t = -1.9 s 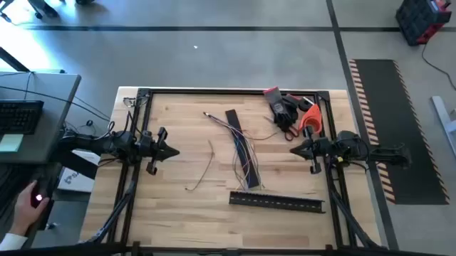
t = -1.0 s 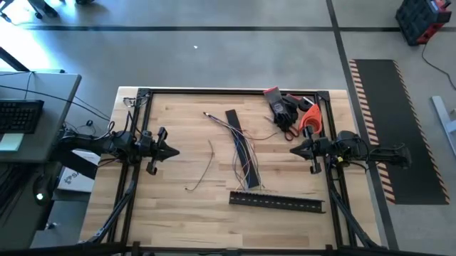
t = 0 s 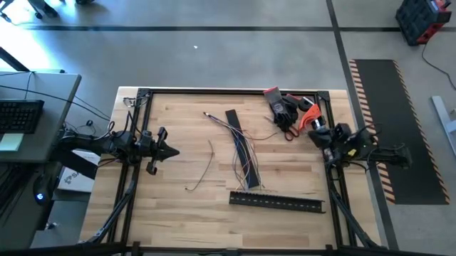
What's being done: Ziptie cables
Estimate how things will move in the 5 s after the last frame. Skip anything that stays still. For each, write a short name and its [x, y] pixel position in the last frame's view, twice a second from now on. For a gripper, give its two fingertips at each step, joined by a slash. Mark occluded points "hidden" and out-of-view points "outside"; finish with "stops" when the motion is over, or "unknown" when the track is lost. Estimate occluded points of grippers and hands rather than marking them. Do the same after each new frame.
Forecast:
bundle of coloured wires: [241, 148] [241, 148] [241, 148] [241, 148] [241, 148] [241, 148] [241, 148] [240, 149] [231, 149] [207, 148] [190, 151]
robot's left gripper: [179, 153]/[179, 153] [178, 152]/[178, 152] [178, 146]/[178, 146] [178, 147]/[178, 147] [178, 147]/[178, 147] [178, 147]/[178, 147] [178, 147]/[178, 147] [178, 147]/[178, 147] [176, 147]/[176, 147] [161, 154]/[161, 154] [120, 162]/[120, 162]
robot's right gripper: [308, 133]/[308, 133] [274, 137]/[274, 137] [223, 122]/[223, 120] [203, 116]/[206, 110] [207, 117]/[211, 112] [219, 124]/[222, 118] [221, 130]/[224, 123] [224, 130]/[225, 128] [216, 129]/[216, 128] [182, 138]/[182, 138] [176, 167]/[176, 167]

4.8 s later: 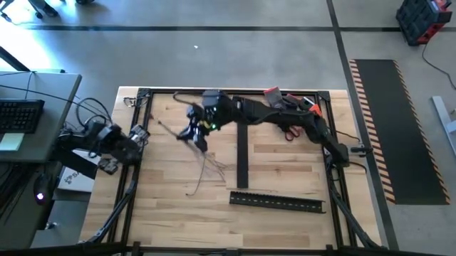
bundle of coloured wires: [192, 147] [187, 158] [182, 169] [182, 167] [182, 163] stops
black slotted cable duct: [276, 202] [276, 202] [276, 202] [276, 202] [276, 202] [276, 202] [276, 202] [276, 202] [277, 199] [258, 186] [262, 141]
robot's left gripper: [131, 160]/[131, 160] [121, 163]/[121, 163] [130, 161]/[130, 161] [139, 155]/[139, 155] [142, 155]/[142, 155] [148, 157]/[148, 157] [157, 162]/[157, 162] [165, 159]/[165, 159] [169, 151]/[169, 151] stops
robot's right gripper: [178, 141]/[178, 141] [170, 173]/[170, 173] [163, 148]/[163, 148] [168, 135]/[170, 133] [169, 135]/[170, 130] [216, 162]/[215, 150] [249, 203]/[248, 190] [274, 200]/[275, 189] [278, 197]/[278, 192] [258, 181]/[258, 180] [265, 139]/[265, 139]

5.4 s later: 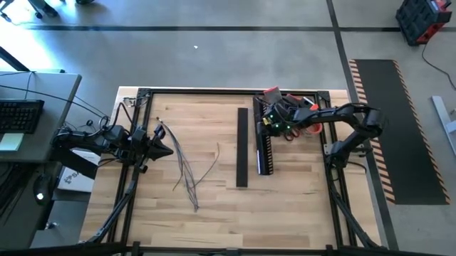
bundle of coloured wires: [182, 163] [182, 163] [182, 163] [182, 163] [182, 163] [182, 163] [182, 163] [182, 163] [182, 163] [180, 161] [175, 146]
flat black cover strip: [242, 147] [243, 146] [243, 146] [242, 146] [235, 132] stops
robot's left gripper: [173, 153]/[173, 153] [174, 153]/[174, 153] [174, 152]/[174, 152] [176, 140]/[176, 140] [180, 140]/[180, 140] [186, 143]/[186, 143] [172, 112]/[172, 112] [157, 120]/[163, 121] [158, 121]/[163, 121] [161, 119]/[161, 119] [164, 104]/[164, 104]
robot's right gripper: [265, 134]/[265, 134] [256, 123]/[261, 122] [245, 137]/[248, 130] [245, 170]/[247, 162] [235, 137]/[239, 131] [218, 166]/[218, 156] [224, 172]/[224, 162] [226, 177]/[226, 168] [229, 189]/[229, 179] [239, 187]/[240, 177] [251, 175]/[255, 165]

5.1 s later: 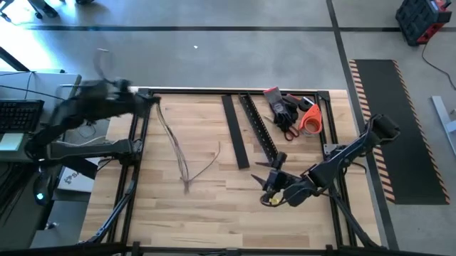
bundle of coloured wires: [174, 142] [161, 106] [181, 132] [202, 159] [215, 168] [221, 173] stops
thin zip tie: [204, 167] [207, 162] [207, 161] [207, 161] [207, 161] [207, 161] [207, 161] [209, 162] [210, 162] [212, 165] [215, 170]
robot's left gripper: [160, 96]/[160, 96] [149, 71]/[149, 71] [211, 132]/[211, 132] [244, 182]/[244, 182] [262, 186]/[262, 190] [214, 173]/[215, 180] [183, 174]/[183, 181] [187, 172]/[186, 178] [194, 180]/[194, 181] [200, 187]/[200, 187] [191, 176]/[190, 179]
robot's right gripper: [251, 173]/[255, 163] [250, 167]/[254, 157] [254, 177]/[258, 167] [268, 185]/[272, 174] [271, 190]/[275, 178] [255, 184]/[258, 174] [240, 177]/[243, 167] [236, 170]/[239, 160] [223, 185]/[221, 175] [204, 191]/[201, 182] [210, 191]/[210, 191]

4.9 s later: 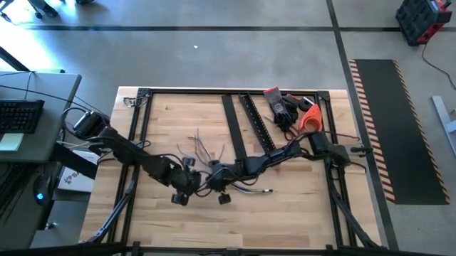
bundle of coloured wires: [223, 174] [224, 174] [224, 176] [223, 175] [222, 174] [222, 173] [220, 171] [218, 177] [217, 174] [215, 172] [213, 171]
thin zip tie: [213, 168] [223, 178] [224, 180] [222, 177] [220, 174] [219, 171] [217, 168] [212, 175] [211, 172] [210, 169] [207, 159]
robot's left gripper: [194, 181]/[193, 183] [208, 166]/[207, 171] [214, 163]/[211, 171] [212, 170]/[211, 175] [207, 183]/[207, 184] [213, 158]/[212, 164] [209, 153]/[208, 159] [201, 177]/[200, 180] [202, 179]/[201, 181] [198, 176]/[198, 177] [204, 170]/[204, 175]
robot's right gripper: [207, 189]/[207, 189] [222, 188]/[222, 188] [227, 186]/[227, 186] [226, 182]/[226, 182] [219, 182]/[219, 182] [219, 178]/[219, 178] [218, 176]/[218, 176] [218, 179]/[218, 179] [209, 178]/[209, 178] [210, 172]/[210, 172] [206, 172]/[206, 172]

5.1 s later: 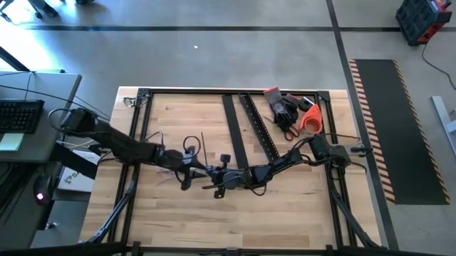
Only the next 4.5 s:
robot's left gripper: [207, 171]/[207, 176] [214, 169]/[214, 173] [214, 170]/[214, 170] [211, 170]/[211, 170] [208, 172]/[208, 172] [209, 175]/[209, 175] [210, 176]/[210, 176] [211, 176]/[211, 176] [210, 174]/[210, 174] [211, 165]/[211, 165]
robot's right gripper: [206, 172]/[206, 172] [207, 172]/[207, 172] [208, 173]/[208, 173] [208, 178]/[209, 176] [211, 160]/[212, 153] [205, 142]/[206, 137] [196, 143]/[196, 138] [196, 140]/[196, 140] [211, 142]/[211, 142] [209, 145]/[209, 145]

